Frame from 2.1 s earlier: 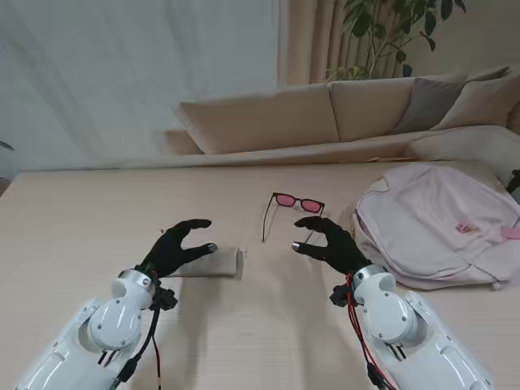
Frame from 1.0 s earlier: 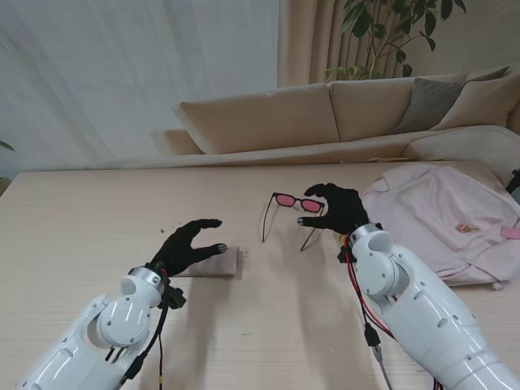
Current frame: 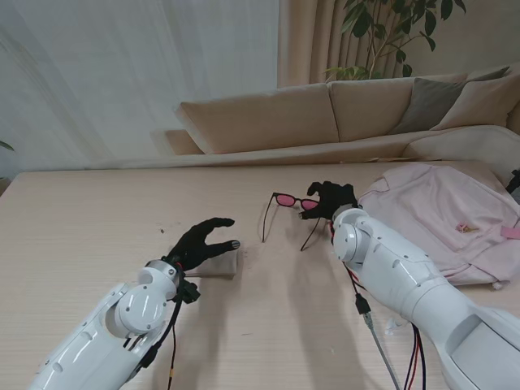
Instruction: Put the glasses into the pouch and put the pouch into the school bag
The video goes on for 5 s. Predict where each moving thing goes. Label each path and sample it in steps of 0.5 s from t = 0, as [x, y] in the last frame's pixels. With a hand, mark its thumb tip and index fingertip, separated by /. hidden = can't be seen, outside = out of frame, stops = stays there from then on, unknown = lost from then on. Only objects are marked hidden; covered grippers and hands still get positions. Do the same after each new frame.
pink-lensed glasses: [294, 211] [296, 214] [293, 219] [288, 228] [281, 228] [259, 216] [246, 217] [244, 215] [240, 212] [237, 211] [233, 212]
left robot hand: [237, 244]/[233, 222] [237, 245]/[234, 223] [236, 245]/[232, 223] [232, 243]/[227, 221] [220, 243]/[215, 219] [214, 250]/[210, 217] [221, 250]/[214, 199] [223, 255]/[221, 201] [225, 242]/[217, 186] [240, 232]/[237, 194] [232, 225]/[225, 207]
right robot hand: [300, 215]/[309, 193] [315, 219]/[314, 201] [314, 222]/[313, 208] [307, 222]/[303, 209] [291, 208]/[287, 197] [272, 193]/[270, 184] [260, 192]/[258, 183] [254, 191]/[253, 182] [249, 188]/[248, 180] [245, 193]/[244, 185] [243, 197]/[241, 187]

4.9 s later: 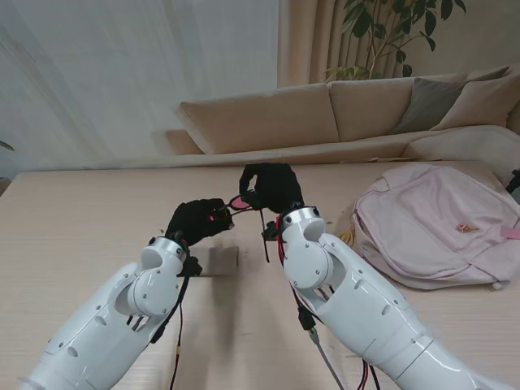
pink-lensed glasses: [233, 212] [232, 214] [230, 216] [233, 216] [242, 217] [243, 216] [242, 217] [247, 211] [250, 208] [246, 212] [245, 213]
left robot hand: [232, 225]/[225, 207] [232, 224]/[226, 209] [229, 227]/[225, 210] [232, 226]/[229, 209] [242, 227]/[240, 208] [244, 228]/[244, 209] [233, 233]/[242, 207] [224, 244]/[237, 203] [235, 245]/[239, 199] [236, 228]/[234, 207] [237, 224]/[233, 209]
right robot hand: [244, 197]/[242, 190] [241, 197]/[235, 176] [261, 202]/[246, 170] [275, 225]/[249, 179] [256, 230]/[238, 193] [252, 221]/[246, 202] [255, 219]/[251, 202] [264, 213]/[263, 197] [265, 213]/[265, 196] [260, 220]/[258, 203] [255, 223]/[253, 206]

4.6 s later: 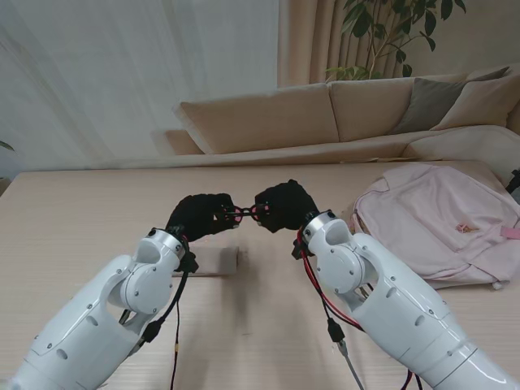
pink-lensed glasses: [245, 213] [245, 214] [245, 214] [256, 211] [267, 207] [278, 203] [282, 205] [287, 207] stops
left robot hand: [236, 224]/[233, 209] [237, 224]/[233, 209] [237, 223]/[233, 209] [232, 242]/[232, 217] [227, 260]/[230, 225] [222, 277]/[228, 233] [227, 281]/[232, 238] [232, 284]/[236, 243] [233, 284]/[236, 245] [232, 282]/[236, 245] [232, 280]/[236, 245]
right robot hand: [259, 222]/[257, 204] [253, 224]/[252, 206] [248, 226]/[248, 208] [259, 222]/[259, 205] [271, 218]/[271, 202] [282, 214]/[282, 199] [286, 216]/[286, 201] [289, 218]/[290, 203] stops

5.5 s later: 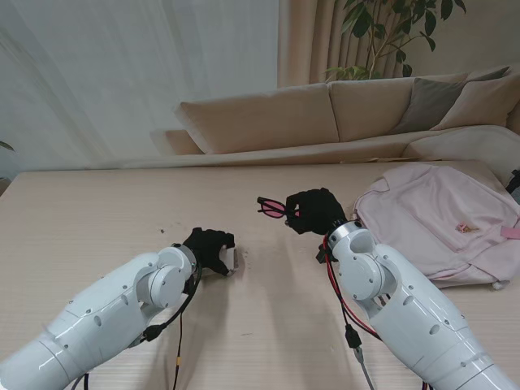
pink-lensed glasses: [286, 210] [280, 211] [269, 209] [265, 210] stops
grey glasses pouch: [203, 262] [207, 255] [214, 250] [218, 248] [220, 248] [223, 250] [224, 250] [228, 251] [234, 251] [237, 249] [232, 244]
left robot hand: [229, 273]/[232, 245] [228, 262]/[232, 231] [234, 252]/[235, 220] [237, 250]/[236, 217] [239, 246]/[238, 215] [241, 247]/[240, 215] [243, 247]/[242, 216] [246, 247]/[244, 216] [251, 245]/[246, 213] [253, 241]/[245, 209] [251, 240]/[244, 209]
right robot hand: [287, 223]/[288, 207] [284, 221]/[282, 207] [279, 214]/[270, 201] [277, 212]/[264, 200] [273, 214]/[258, 203] [269, 214]/[253, 205] [267, 214]/[251, 204] [264, 215]/[247, 205] [259, 216]/[239, 203] [252, 223]/[227, 202] [251, 223]/[228, 181]

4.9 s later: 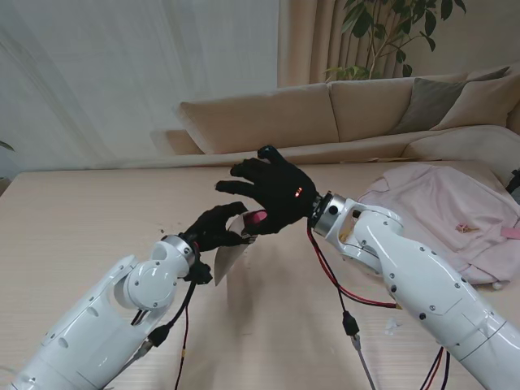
pink-lensed glasses: [265, 214] [266, 214] [264, 215] [261, 217] [252, 220] [245, 226] [236, 230] [236, 229] stops
grey glasses pouch: [233, 245] [228, 243] [226, 242] [224, 243] [225, 245] [229, 247] [230, 245] [231, 241] [234, 235] stops
left robot hand: [252, 240]/[245, 209] [245, 239]/[239, 209] [243, 240]/[237, 210] [241, 241]/[237, 211] [240, 243]/[234, 212] [244, 243]/[236, 212] [248, 240]/[237, 209] [250, 239]/[240, 207] [252, 237]/[244, 204] [249, 236]/[240, 202] [249, 236]/[239, 202]
right robot hand: [246, 230]/[217, 187] [271, 193]/[272, 156] [269, 181]/[276, 154] [260, 175]/[268, 161] [239, 180]/[245, 163] [221, 191]/[226, 169] [204, 201]/[207, 177] [207, 209]/[206, 180] [248, 193]/[244, 158] [252, 245]/[245, 202] [242, 252]/[237, 211]

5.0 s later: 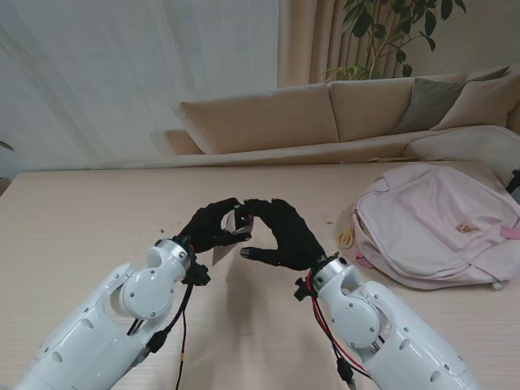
left robot hand: [249, 236]/[239, 202] [250, 234]/[239, 201] [252, 233]/[239, 199] [250, 233]/[238, 200] [250, 233]/[238, 200] [251, 234]/[237, 200] [251, 232]/[236, 199] [245, 234]/[228, 202] [245, 236]/[229, 204] stops
right robot hand: [242, 252]/[237, 211] [243, 252]/[237, 206] [247, 251]/[242, 199] [242, 259]/[233, 210] [237, 260]/[228, 213] [235, 259]/[225, 214] [263, 251]/[255, 207] [311, 252]/[316, 201] [350, 262]/[360, 219] [374, 263]/[380, 222] [388, 255]/[388, 229]

